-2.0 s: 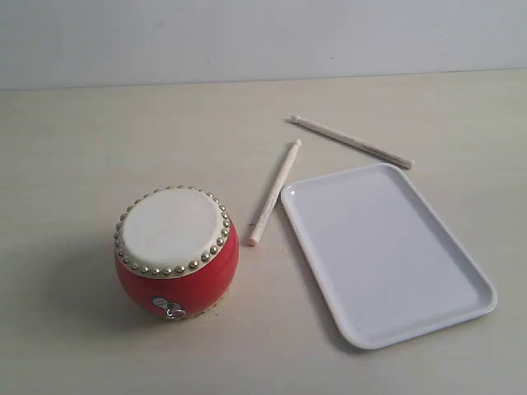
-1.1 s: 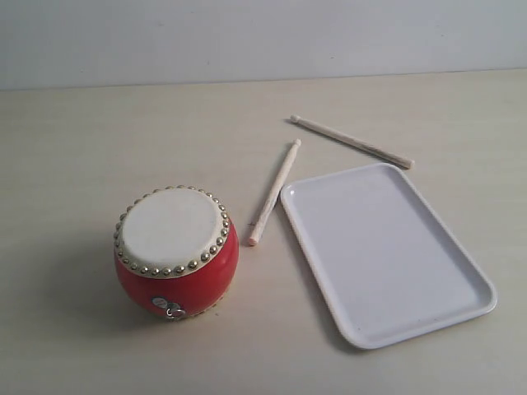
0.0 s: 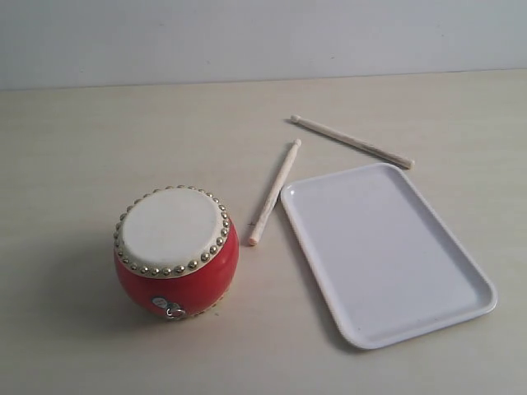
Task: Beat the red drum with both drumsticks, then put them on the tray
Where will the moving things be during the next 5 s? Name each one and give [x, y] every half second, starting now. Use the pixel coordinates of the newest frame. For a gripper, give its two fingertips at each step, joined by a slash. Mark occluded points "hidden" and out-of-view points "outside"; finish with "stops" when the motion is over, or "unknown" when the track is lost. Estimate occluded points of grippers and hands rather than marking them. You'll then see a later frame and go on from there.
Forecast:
wooden drumstick: [353, 142] [353, 142] [353, 142] [353, 142] [353, 142] [353, 142] [353, 142] [352, 143] [350, 146] [393, 98] [471, 45]
robot's right gripper: outside outside [410, 33]/[410, 33] [387, 134]/[398, 119] [365, 141]/[375, 125] [359, 154]/[370, 138] [362, 157]/[373, 141] [362, 161]/[372, 145] [362, 160]/[371, 147] [379, 135]/[387, 129] [495, 45]/[511, 40]

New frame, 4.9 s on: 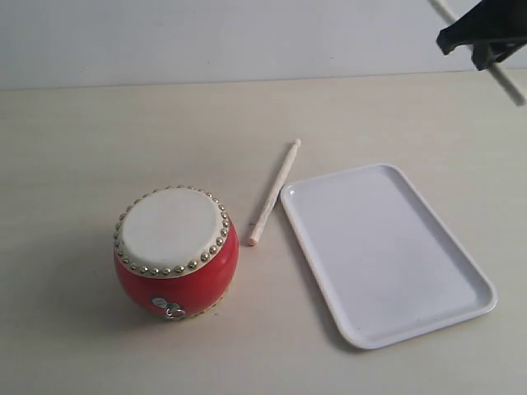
wooden drumstick: [471, 45] hidden hidden hidden hidden [522, 37] stops
white rectangular tray: [387, 253] [387, 253] [387, 253] [387, 253] [387, 253] [387, 253] [387, 253] [387, 253] [387, 253] [387, 253] [423, 275]
robot's left gripper: outside outside outside outside [48, 28]/[48, 28] [207, 128]/[224, 136] [260, 146]/[290, 159] [260, 189]/[287, 202] [262, 197]/[287, 210] [255, 212]/[280, 226] [258, 220]/[268, 226]
robot's right gripper: [475, 64]/[488, 59] outside outside outside outside outside stops

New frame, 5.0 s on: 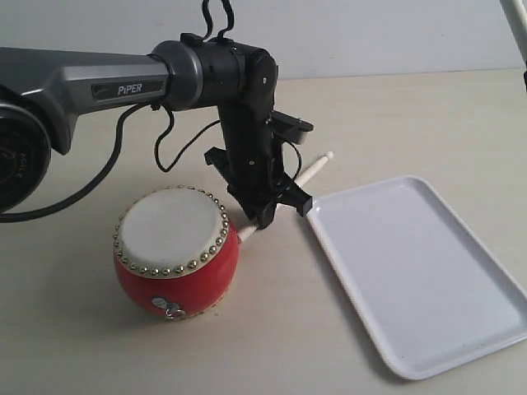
wooden drumstick: [522, 37] [522, 37] [468, 100] [385, 180] [336, 183] [285, 234] [275, 223] [266, 211] [253, 195] [227, 156] [230, 100]
wooden drumstick: [284, 197] [292, 126] [185, 129] [51, 221] [48, 303] [12, 278] [21, 276] [30, 273] [41, 274] [61, 286] [75, 321]
robot's left gripper: [258, 220]/[268, 226] [262, 154]/[274, 160] [200, 126]/[215, 131] [27, 277]/[45, 281] outside/[8, 376] outside outside [8, 369]/[19, 382] outside outside [11, 382]/[21, 393]
robot's right gripper: outside outside [510, 125]/[525, 121] [392, 207]/[406, 201] [340, 205]/[354, 198] [292, 256]/[305, 245] [274, 306]/[287, 294] [264, 216]/[278, 204] [280, 272]/[294, 260] [254, 258]/[268, 245] [252, 154]/[269, 143]

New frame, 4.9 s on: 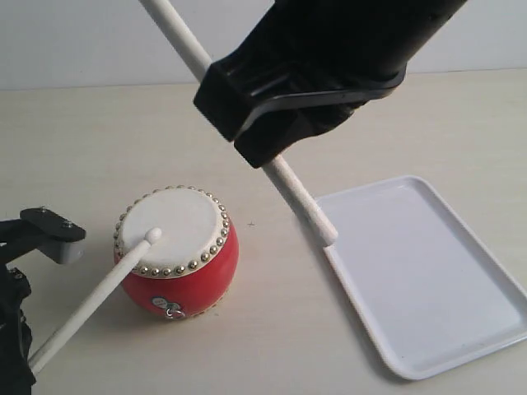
wooden drumstick: [228, 100] [236, 98] [245, 96] [246, 159] [248, 161] [261, 163] [273, 276] [373, 172] [453, 134] [468, 198] [465, 235]
wooden drumstick: [77, 320] [70, 325] [64, 331] [43, 287] [47, 289] [66, 297] hidden [0, 235] stops
robot's left gripper: outside outside outside outside [1, 356]/[10, 371] [34, 377]/[43, 392] outside outside outside outside outside
robot's right gripper: [246, 156]/[264, 144] [294, 336]/[306, 323] [261, 159]/[278, 147] [291, 344]/[303, 331] [252, 205]/[269, 194] [281, 173]/[297, 161] [291, 357]/[302, 345] [379, 183]/[392, 175] [459, 176]/[472, 170] [475, 229]/[489, 225] [465, 256]/[477, 252]

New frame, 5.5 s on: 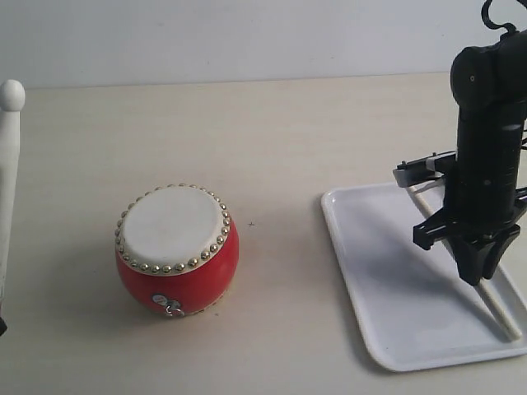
wooden drumstick: [0, 230] [6, 234] [12, 238] [139, 191] [377, 193] [445, 225] [436, 238] [428, 251] [422, 258] [420, 254] [418, 252]
robot's left gripper: outside outside outside/[6, 342] [159, 295]/[173, 302] [396, 276]/[417, 278] [467, 288]/[487, 284] [471, 303]/[489, 296] [459, 302]/[475, 294] [450, 315]/[465, 307] [436, 312]/[463, 296] [429, 307]/[451, 294]
robot's right gripper: [467, 283]/[479, 278] [461, 274]/[478, 268] [461, 246]/[483, 238] [509, 120]/outside outside outside outside outside outside outside outside

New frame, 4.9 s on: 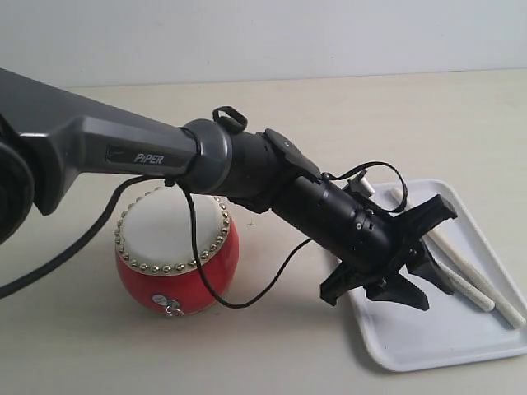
robot's left gripper: [429, 305]/[455, 288] [403, 172]/[403, 172] [91, 103]/[91, 104] [78, 92]/[78, 93] [65, 87]/[66, 88] outside outside outside outside outside outside

